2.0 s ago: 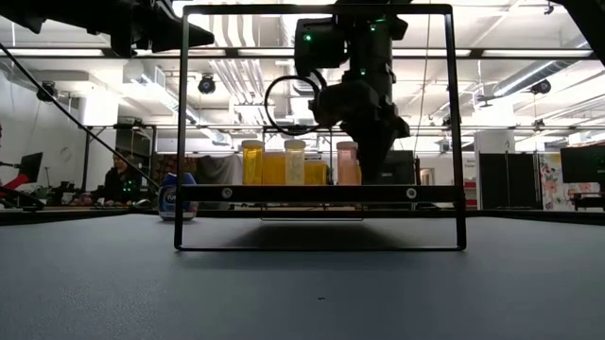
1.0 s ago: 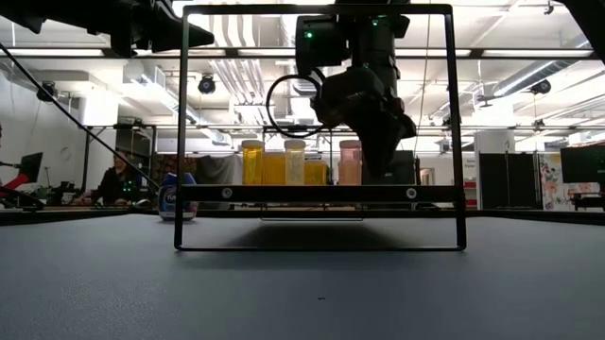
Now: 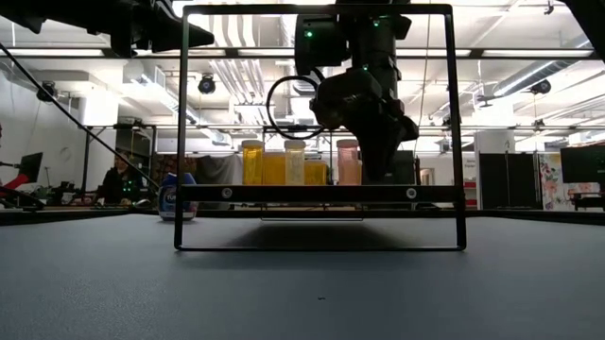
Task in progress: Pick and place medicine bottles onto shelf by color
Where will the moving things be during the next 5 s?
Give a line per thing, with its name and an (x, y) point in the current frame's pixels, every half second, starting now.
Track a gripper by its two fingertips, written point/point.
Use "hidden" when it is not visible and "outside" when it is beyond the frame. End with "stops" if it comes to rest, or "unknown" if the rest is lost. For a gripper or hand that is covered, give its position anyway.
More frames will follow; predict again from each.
pink pill bottle: (348, 163) (347, 163) (347, 163) (327, 167) (322, 177) (321, 177) (320, 178) (320, 178) (322, 110) (306, 24) (313, 15)
robot's left gripper: (213, 39)/(213, 40) (213, 40)/(213, 40) (213, 40)/(213, 40) (213, 40)/(213, 40) (213, 40)/(213, 40) (213, 39)/(213, 40) (213, 39)/(213, 40) (213, 40)/(213, 40) (215, 27)/(215, 27) outside outside
robot's right gripper: (376, 182)/(377, 183) (378, 183)/(379, 184) (390, 172)/(390, 173) (356, 169)/(356, 170) (345, 146)/(344, 147) (334, 159)/(331, 165) (342, 182)/(335, 186) (340, 184)/(338, 185) (347, 115)/(344, 118) (317, 22)/(318, 27) (320, 25)/(321, 30)

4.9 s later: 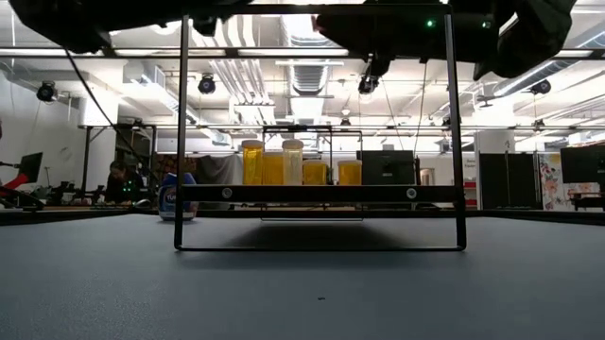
pink pill bottle: (313, 15) (313, 15) (313, 15) (313, 16) (314, 28) (314, 36) (314, 36) (318, 57) (338, 105) (348, 140) (336, 165)
robot's left gripper: outside (310, 24)/(318, 10) (313, 19)/(318, 12) (314, 20)/(317, 16) (309, 46)/(311, 43) (310, 43)/(313, 40) (310, 44)/(312, 41) (308, 46)/(313, 39) (283, 50)/(286, 42) (269, 19)/(270, 8) (269, 19)/(270, 9)
robot's right gripper: (319, 24)/(321, 29) (319, 28)/(321, 33) (319, 29)/(321, 34) (318, 32)/(321, 41) (327, 15)/(330, 31) (302, 20)/(307, 34) (305, 24)/(306, 29) (305, 35)/(307, 40) (324, 94)/(326, 97) (348, 116)/(349, 121) (327, 157)/(328, 160)

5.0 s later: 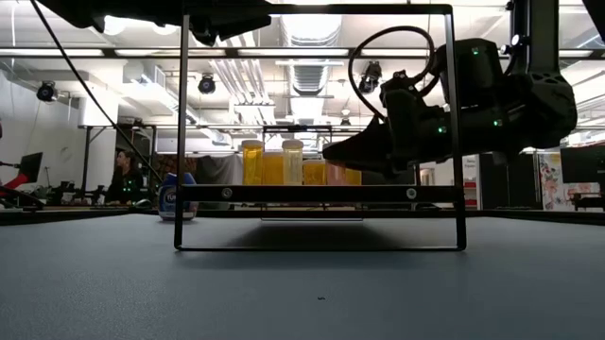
robot's left gripper: (269, 19)/(270, 9) (269, 19)/(270, 10) (269, 19)/(270, 10) (269, 19)/(270, 10) (269, 19)/(270, 9) (269, 19)/(270, 9) (269, 19)/(270, 9) (267, 16)/outside (228, 84)/(225, 82) (187, 138)/(183, 141) (184, 178)/(180, 182)
robot's right gripper: (327, 157)/(328, 160) (328, 163)/(331, 168) (332, 167)/(334, 172) (336, 171)/(337, 176) (331, 180)/(332, 182) (332, 181)/(332, 184) (333, 176)/(333, 180) (350, 125)/(349, 133) (364, 95)/(361, 104) stops

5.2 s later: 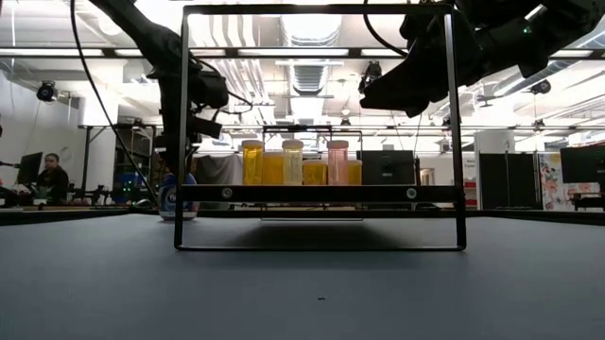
Tums bottle with blue cap: (178, 196) (179, 178) (183, 101) (175, 36) (171, 73) (189, 94) (208, 114) (223, 127) (240, 134) (254, 135) (250, 136)
robot's left gripper: (185, 182)/(181, 186) (180, 181)/(176, 184) (190, 85)/(178, 87) outside/(151, 5) (195, 37)/(160, 47) (208, 62)/(174, 72) (225, 77)/(192, 89) (237, 84)/(206, 96) (245, 101)/(214, 114) (269, 93)/(224, 114) (271, 82)/(229, 104)

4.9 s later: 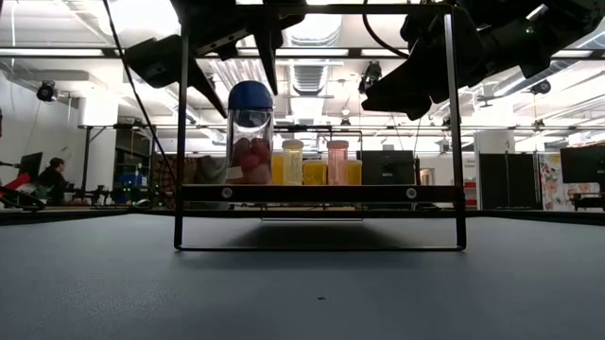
Tums bottle with blue cap: (250, 136) (250, 136) (250, 136) (250, 136) (250, 136) (248, 136) (240, 135) stops
robot's left gripper: (271, 91)/(228, 112) (266, 52)/(227, 71) (238, 17)/(215, 27) (210, 11)/(207, 13) (187, 22)/(187, 22) (180, 25)/(180, 25) (180, 25)/(180, 25) (172, 66)/(172, 66) (168, 102)/(168, 102) (204, 127)/(204, 127) (217, 131)/(217, 131)
robot's right gripper: (366, 95)/(362, 105) (354, 79)/(352, 87) (335, 52)/(335, 53) (307, 60)/(307, 60) (295, 92)/(295, 92) (287, 118)/(287, 118) (273, 113)/(273, 113) (275, 110)/(275, 110) (273, 104)/(273, 104) (269, 103)/(269, 103) (269, 101)/(269, 101)

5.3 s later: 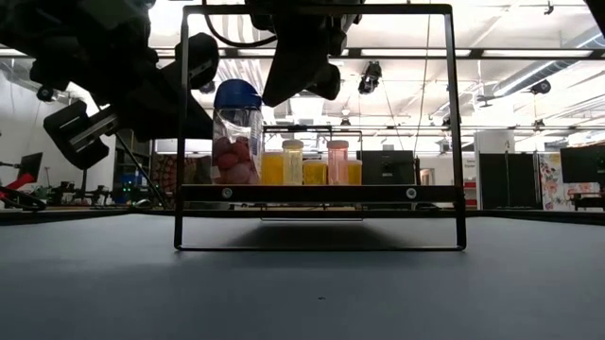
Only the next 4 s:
robot's left gripper: (214, 129)/(214, 129) (214, 126)/(214, 126) (217, 104)/(217, 104) (204, 82)/(204, 82) (193, 82)/(193, 82) stops
robot's right gripper: (269, 104)/(269, 104) (271, 104)/(271, 104) (302, 92)/(302, 92) (339, 99)/(339, 99) (368, 152)/(368, 152) (352, 161)/(352, 161) (354, 163)/(354, 163) (354, 182)/(354, 182) (349, 181)/(349, 181)

